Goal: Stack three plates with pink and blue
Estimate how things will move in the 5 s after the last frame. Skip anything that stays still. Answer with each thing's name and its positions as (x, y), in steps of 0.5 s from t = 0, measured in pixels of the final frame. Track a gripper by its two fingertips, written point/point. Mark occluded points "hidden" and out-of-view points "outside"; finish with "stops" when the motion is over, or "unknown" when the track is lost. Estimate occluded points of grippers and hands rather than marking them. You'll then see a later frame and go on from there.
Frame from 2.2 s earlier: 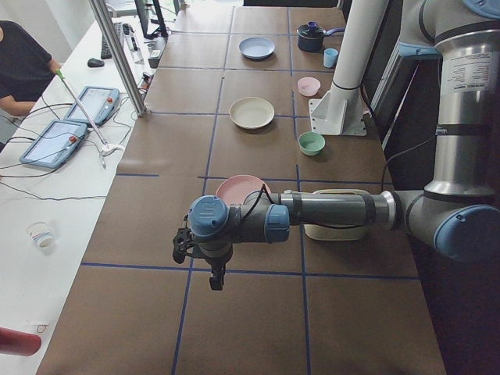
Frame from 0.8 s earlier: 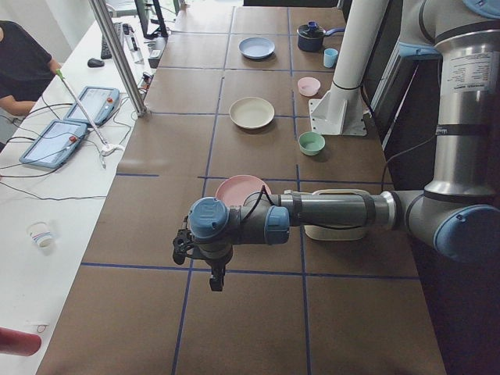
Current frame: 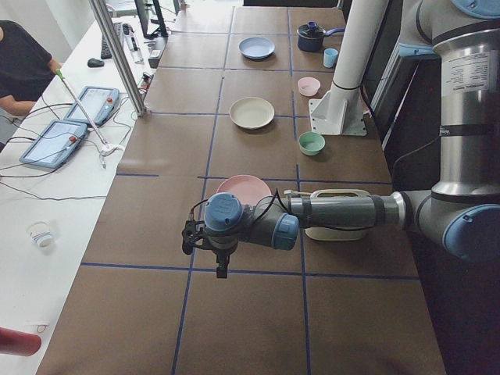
pink plate: (243, 198) (243, 198) (243, 198) (243, 198) (243, 198) (244, 198) (245, 197) (244, 188) (238, 159) (232, 130) (233, 115)
robot's left gripper: (224, 271)/(226, 243) (238, 249)/(238, 223) (242, 238)/(241, 215) (246, 231)/(244, 210) (247, 231)/(245, 213) (248, 231)/(246, 215) (248, 225)/(247, 222) (246, 217)/(246, 216) (225, 183)/(224, 182) (232, 146)/(232, 145) (250, 123)/(250, 122)

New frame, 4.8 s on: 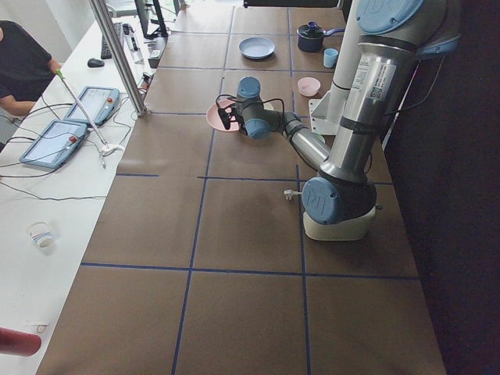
pink plate: (229, 116) (237, 114) (245, 113) (251, 112) stops
blue plate: (256, 48) (256, 48) (256, 48) (256, 48) (256, 48) (256, 48) (256, 48) (254, 47) (249, 49) (243, 55) (236, 62)
robot's left gripper: (241, 131)/(241, 131) (258, 121)/(257, 120) (262, 122)/(261, 120) (266, 122)/(260, 109) (268, 118)/(260, 103) (263, 114)/(256, 98) (259, 115)/(253, 98) (253, 132)/(249, 115) (236, 153)/(238, 137) (220, 186)/(227, 167) (210, 217)/(219, 196)
robot's right gripper: (246, 6)/(247, 2) (246, 9)/(247, 4) (244, 15)/(246, 11) (246, 23)/(248, 18) (248, 34)/(250, 29) (253, 39)/(255, 34) (255, 39)/(256, 38) (255, 38)/(256, 38) (250, 34)/(250, 34) (237, 33)/(237, 33) (237, 48)/(237, 48)

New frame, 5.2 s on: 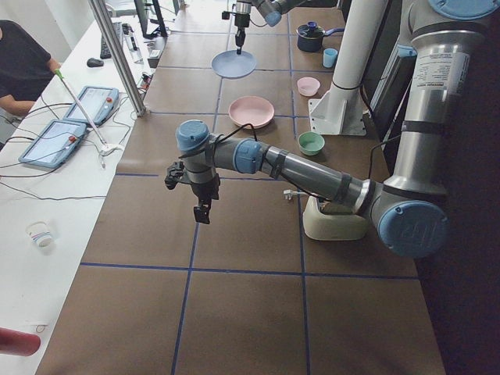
blue plate: (234, 64) (242, 81) (250, 98) (252, 107) stops
robot's left gripper: (208, 224)/(217, 201) (206, 228)/(215, 206) (205, 233)/(214, 210) (203, 236)/(212, 212) (202, 241)/(211, 216) (205, 259)/(212, 231) (222, 275)/(228, 246) stops
robot's right gripper: (240, 55)/(240, 55) (253, 80)/(253, 80) (256, 87)/(256, 87) (256, 88)/(257, 86) (250, 81)/(253, 76) (240, 59)/(242, 52) (235, 33)/(234, 26) (239, 14)/(238, 9) (247, 2)/outside outside outside

